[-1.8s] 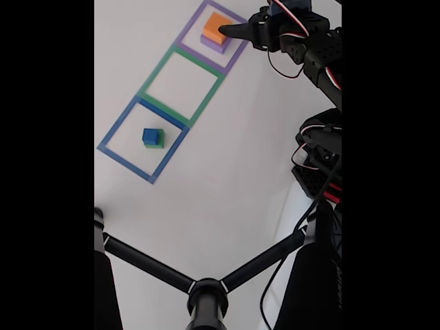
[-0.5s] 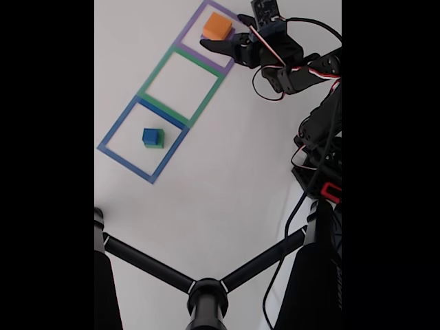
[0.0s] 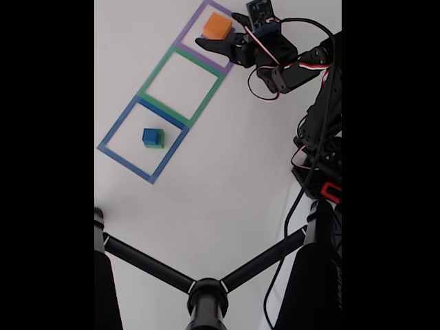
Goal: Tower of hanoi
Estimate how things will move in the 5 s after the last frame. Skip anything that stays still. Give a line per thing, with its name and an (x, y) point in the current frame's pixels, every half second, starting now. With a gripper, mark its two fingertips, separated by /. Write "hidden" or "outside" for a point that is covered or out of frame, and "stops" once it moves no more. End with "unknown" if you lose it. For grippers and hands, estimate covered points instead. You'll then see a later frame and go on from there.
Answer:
orange block: (217, 28) (217, 28) (218, 27) (215, 19) (210, 10) (206, 1) (207, 21) (205, 41) (197, 56) (187, 68) (179, 79)
black robot gripper: (196, 41)/(232, 14) (196, 41)/(230, 17) (202, 35)/(230, 17) (201, 27)/(226, 12) (199, 20)/(222, 6) (196, 12)/(218, 0) (199, 36)/(220, 16) (198, 56)/(218, 33) (190, 69)/(208, 46) (179, 80)/(196, 58) (172, 89)/(188, 68)

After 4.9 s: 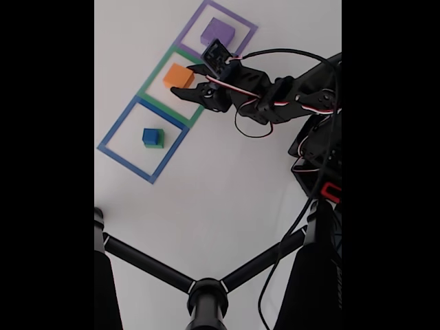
orange block: (179, 78) (182, 79) (186, 80) stops
black robot gripper: (171, 89)/(187, 67) (175, 89)/(190, 68) (178, 89)/(194, 69) (179, 90)/(195, 69) (175, 87)/(191, 66) (186, 82)/(195, 67) (207, 92)/(209, 83) (214, 111)/(215, 100) (192, 129)/(197, 109) (176, 154)/(185, 109) (164, 160)/(169, 112)

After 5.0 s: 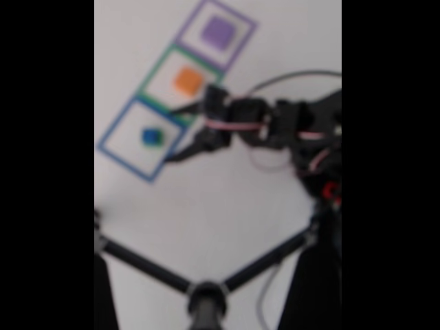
small blue cube: (151, 137) (151, 137) (151, 137) (151, 137) (151, 137) (150, 138) (150, 138) (146, 137) (155, 114) (187, 79) (233, 41)
black robot gripper: (164, 160)/(169, 112) (153, 162)/(158, 116) (148, 165)/(153, 120) (146, 170)/(150, 124) (144, 169)/(147, 127) (142, 155)/(146, 129) (142, 146)/(145, 129) (139, 145)/(142, 128) (146, 122)/(151, 104) (178, 89)/(186, 69) (222, 52)/(235, 33)

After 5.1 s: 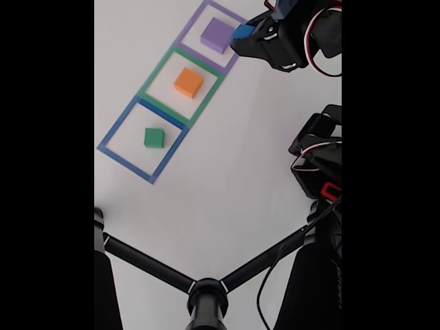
small blue cube: (243, 34) (246, 16) (235, 24) (225, 24) (220, 28) (220, 30) stops
black robot gripper: (231, 45)/(244, 26) (235, 23)/(250, 9) (225, 28)/(239, 18) (216, 27)/(229, 16) (211, 30)/(224, 20) (207, 33)/(223, 22) (200, 31)/(222, 17) (203, 31)/(222, 17) (211, 52)/(219, 41) (202, 86)/(207, 73) (183, 122)/(190, 93)

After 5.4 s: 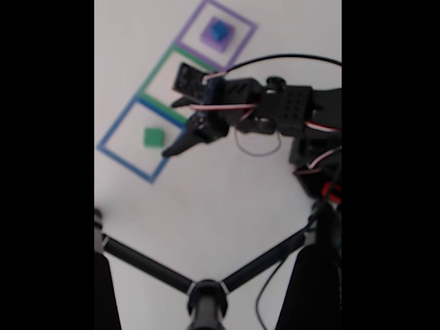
green cube: (154, 138) (154, 138) (154, 138) (154, 138) (154, 138) (154, 138) (154, 138) (153, 138) (153, 121) (170, 85) (213, 48)
black robot gripper: (163, 154)/(172, 105) (158, 159)/(165, 111) (158, 163)/(165, 115) (153, 166)/(158, 120) (149, 168)/(153, 125) (146, 164)/(152, 126) (147, 151)/(152, 127) (147, 149)/(152, 128) (147, 133)/(154, 109) (164, 98)/(175, 71) (204, 63)/(220, 36)

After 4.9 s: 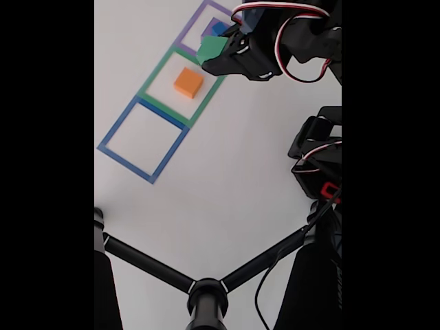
green cube: (212, 51) (217, 36) (197, 52) (188, 65) (186, 69) (189, 73) stops
black robot gripper: (203, 66)/(219, 38) (207, 52)/(224, 27) (188, 63)/(204, 42) (178, 73)/(193, 54) (175, 78)/(190, 60) (178, 81)/(193, 64) (180, 84)/(194, 67) (177, 84)/(191, 67) (174, 85)/(190, 65) (171, 86)/(189, 61) (180, 66)/(196, 48)

